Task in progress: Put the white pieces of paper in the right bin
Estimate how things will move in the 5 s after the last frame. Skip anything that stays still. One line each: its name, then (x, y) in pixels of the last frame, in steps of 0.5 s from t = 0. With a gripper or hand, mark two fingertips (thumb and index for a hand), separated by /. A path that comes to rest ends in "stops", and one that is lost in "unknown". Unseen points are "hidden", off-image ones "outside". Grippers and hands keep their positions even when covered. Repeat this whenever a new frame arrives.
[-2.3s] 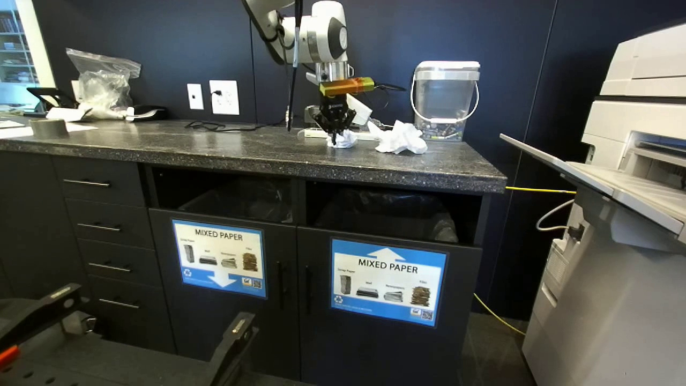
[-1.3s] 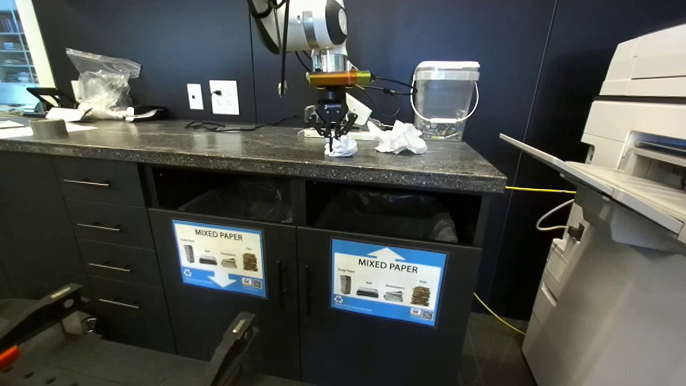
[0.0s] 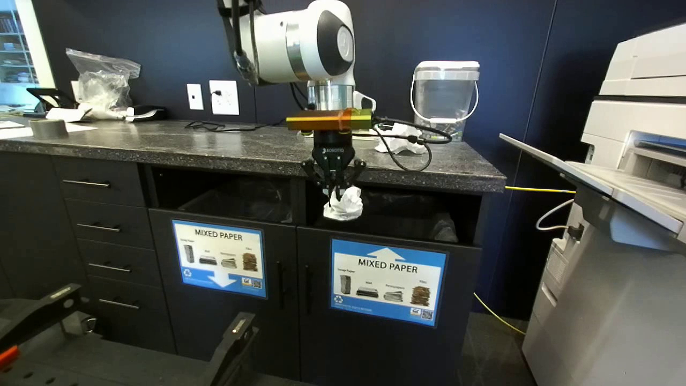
small crumpled white paper: (343, 204) (346, 218) (349, 223) (353, 217) (353, 221) hidden hidden hidden hidden hidden hidden
gripper: (339, 205)/(334, 205) (339, 226)/(335, 226) (345, 221)/(341, 221) (347, 213)/(343, 213) (345, 216)/(341, 216) (350, 222)/(346, 221) (356, 219)/(352, 218) (359, 215)/(355, 214) (365, 216)/(346, 214) (370, 213)/(340, 211) (368, 223)/(336, 222)

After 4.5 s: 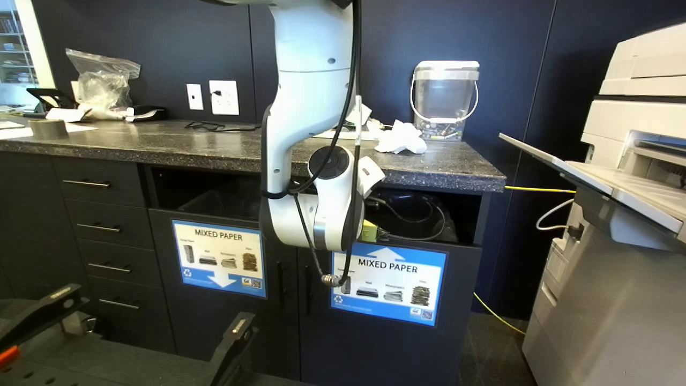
large crumpled white paper: (400, 138) (400, 138) (400, 138) (400, 138) (400, 138) (400, 138) (400, 138) (402, 140) (409, 144) stops
gripper: (370, 213)/(340, 211) (368, 222)/(336, 222) (371, 210)/(335, 211) (388, 152)/(349, 158) (409, 102)/(372, 112) (409, 108)/(376, 117) (407, 121)/(378, 129) (410, 132)/(384, 139) (411, 142)/(387, 150) (417, 143)/(393, 151) (423, 142)/(397, 149)

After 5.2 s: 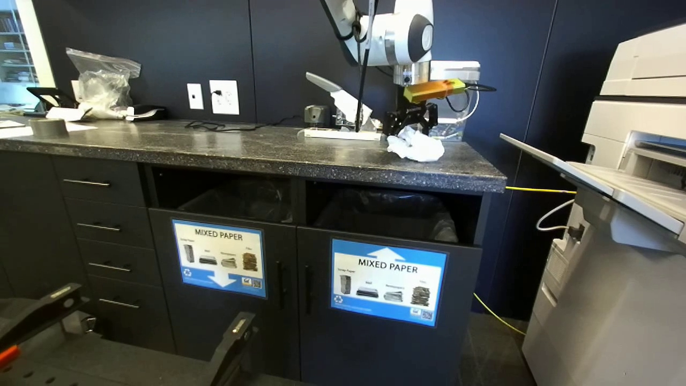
large crumpled white paper: (415, 145) (417, 145) (421, 145) (417, 145) (409, 144) (401, 144) (386, 151) (371, 159) (355, 170) (337, 199) (339, 209)
gripper: (425, 142)/(397, 149) (430, 145)/(399, 150) (431, 146)/(402, 150) (423, 151)/(412, 152) (417, 151)/(412, 152) (400, 151)/(396, 151) (389, 155)/(385, 155) (373, 160)/(369, 160) (357, 179)/(352, 178) (343, 201)/(338, 200) (329, 208)/(324, 208)

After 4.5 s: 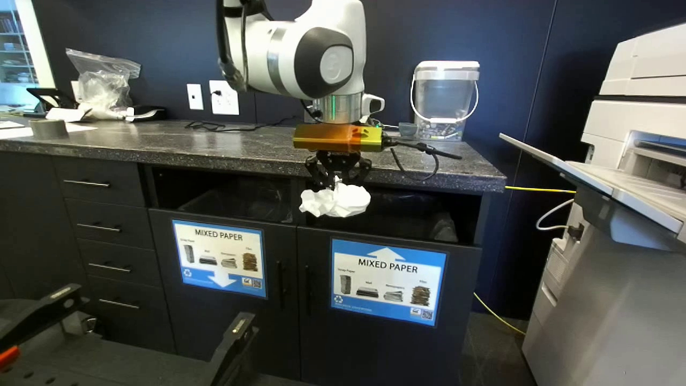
large crumpled white paper: (336, 200) (340, 210) (344, 220) (347, 227) hidden hidden hidden hidden hidden hidden hidden
human hand: outside outside outside outside outside outside outside outside (21, 85)/(45, 87) (26, 90)/(44, 88) (35, 90)/(49, 90)
gripper: (342, 201)/(337, 201) (329, 210)/(324, 209) (347, 224)/(342, 224) (354, 211)/(349, 211) (351, 211)/(347, 211) (356, 212)/(352, 212) (363, 212)/(359, 211) (369, 205)/(366, 204) (372, 205)/(361, 203) (374, 204)/(347, 202) (372, 207)/(342, 207)

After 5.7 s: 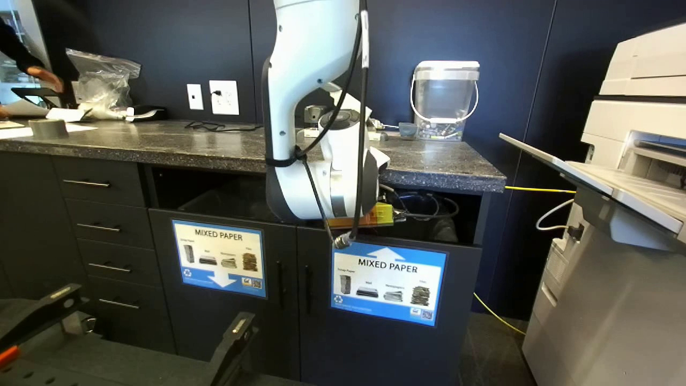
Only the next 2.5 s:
human hand: (47, 81)/(61, 91) (41, 83)/(56, 90) (35, 84)/(51, 89) (28, 86)/(46, 88) (17, 89)/(38, 89) (10, 91)/(32, 89)
gripper: (376, 220)/(343, 223) (384, 201)/(348, 206) (371, 155)/(327, 158) (355, 98)/(300, 102) (339, 64)/(279, 72) (331, 58)/(270, 68)

